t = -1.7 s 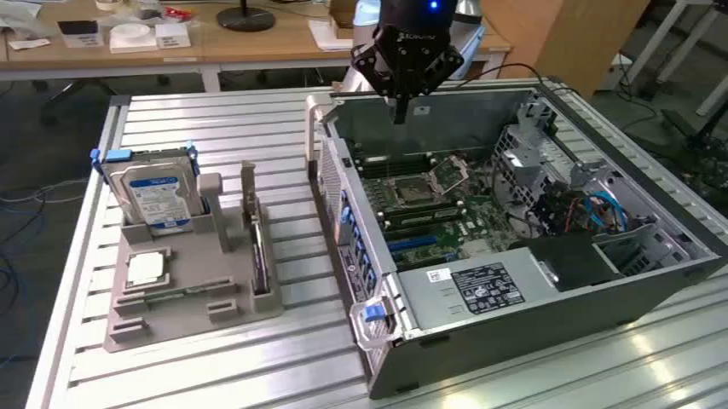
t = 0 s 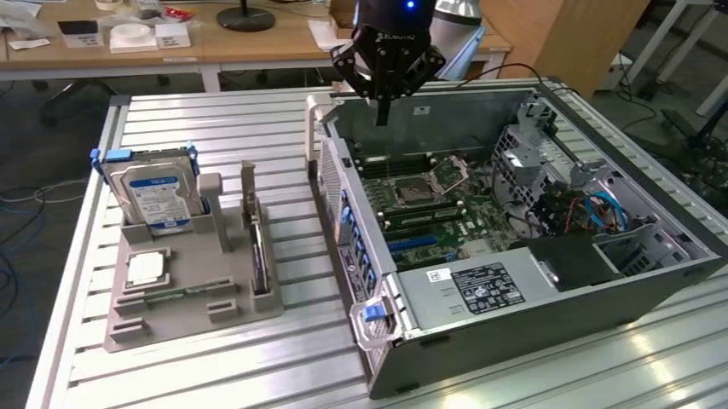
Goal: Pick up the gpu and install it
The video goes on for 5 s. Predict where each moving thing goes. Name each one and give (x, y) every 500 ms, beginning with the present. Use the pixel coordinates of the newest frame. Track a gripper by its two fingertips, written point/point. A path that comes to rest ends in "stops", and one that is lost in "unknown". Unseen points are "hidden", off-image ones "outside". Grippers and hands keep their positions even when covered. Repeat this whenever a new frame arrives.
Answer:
gripper: (379, 123)/(378, 123) (369, 124)/(369, 124) (358, 125)/(357, 125) (347, 126)/(346, 126) (338, 127)/(337, 127) (332, 128)/(332, 128) (326, 130)/(325, 130) (318, 131)/(317, 131) (309, 133)/(308, 133) (298, 134)/(298, 134) (285, 137)/(285, 137)

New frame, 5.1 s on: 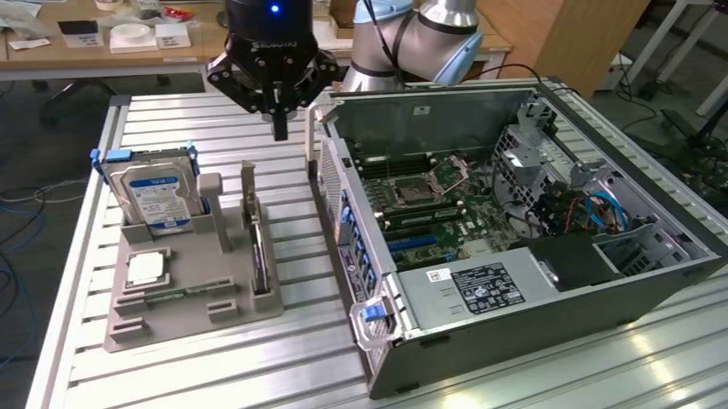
gripper: (283, 137)/(282, 137) (269, 140)/(269, 140) (257, 142)/(256, 142) (245, 144)/(244, 145) (238, 146)/(238, 146) (238, 146)/(238, 146) (238, 146)/(237, 146) (238, 146)/(237, 146) (250, 144)/(226, 147) (257, 142)/(217, 147) (263, 145)/(212, 152)

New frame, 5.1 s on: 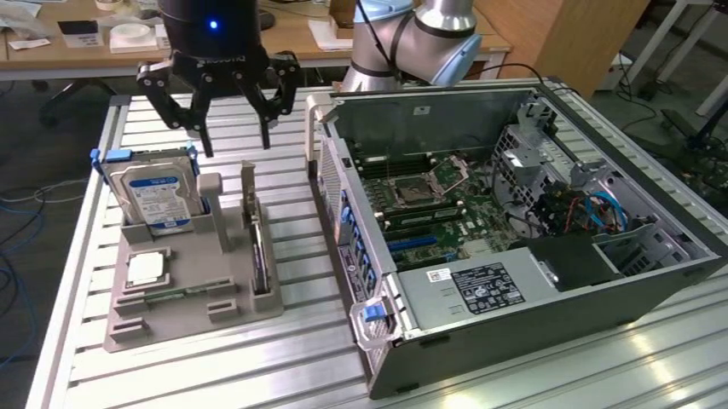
gripper: (263, 147)/(212, 154) (265, 157)/(214, 165) (268, 164)/(212, 173) (271, 169)/(210, 179) (272, 175)/(212, 184) (272, 180)/(213, 190) (273, 186)/(215, 195) (274, 191)/(217, 201) (275, 196)/(218, 206) (276, 200)/(220, 211) (276, 204)/(221, 214)

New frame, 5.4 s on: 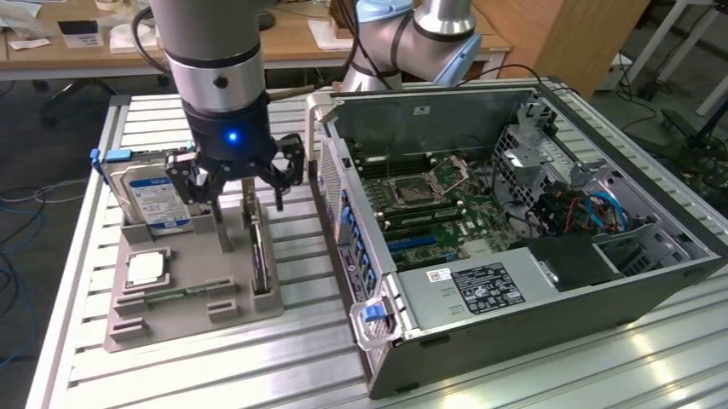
gripper: (276, 207)/(222, 218) (277, 212)/(223, 223) (276, 217)/(223, 227) (276, 221)/(223, 231) (276, 226)/(224, 235) (277, 231)/(226, 239) (278, 235)/(227, 243) (278, 240)/(228, 248) (279, 245)/(229, 252) stops

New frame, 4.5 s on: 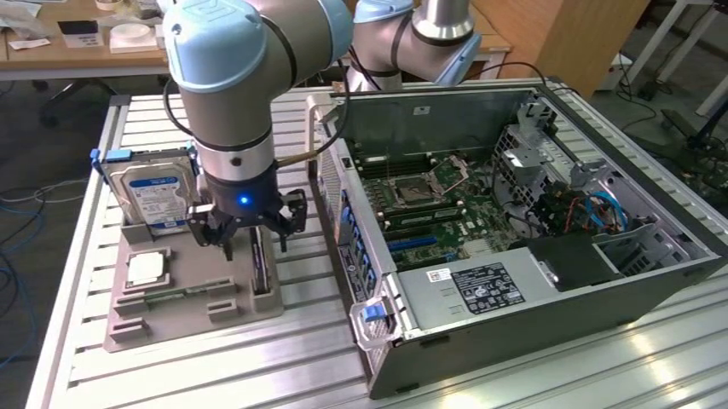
gripper: (281, 248)/(232, 256) (281, 249)/(232, 257) (279, 250)/(235, 257) (273, 253)/(242, 258) (273, 253)/(243, 258) (271, 254)/(246, 258) (268, 255)/(250, 258) stops

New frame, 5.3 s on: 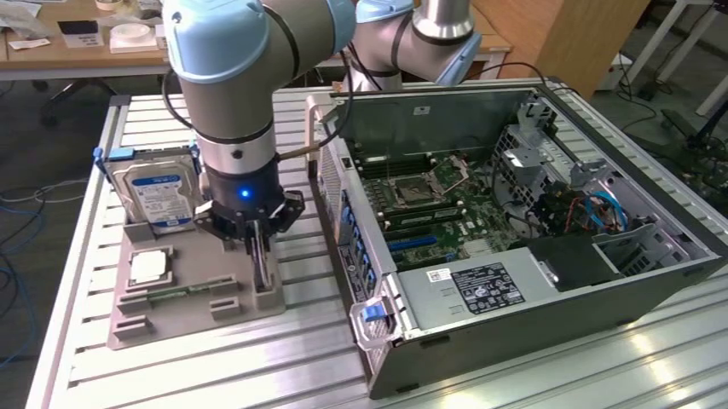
graphics card: (257, 234) (255, 228) (254, 222) (254, 220) (253, 217) (253, 212) (250, 204) (248, 194) (246, 182) (245, 169) (241, 152)
gripper: (265, 249)/(251, 251) (264, 241)/(250, 243) (263, 234)/(248, 236) (263, 236)/(249, 238) (261, 234)/(247, 237) (261, 228)/(246, 231) (259, 218)/(244, 221) (258, 206)/(242, 209) (256, 194)/(240, 196) (254, 180)/(237, 182) (252, 165)/(234, 167)

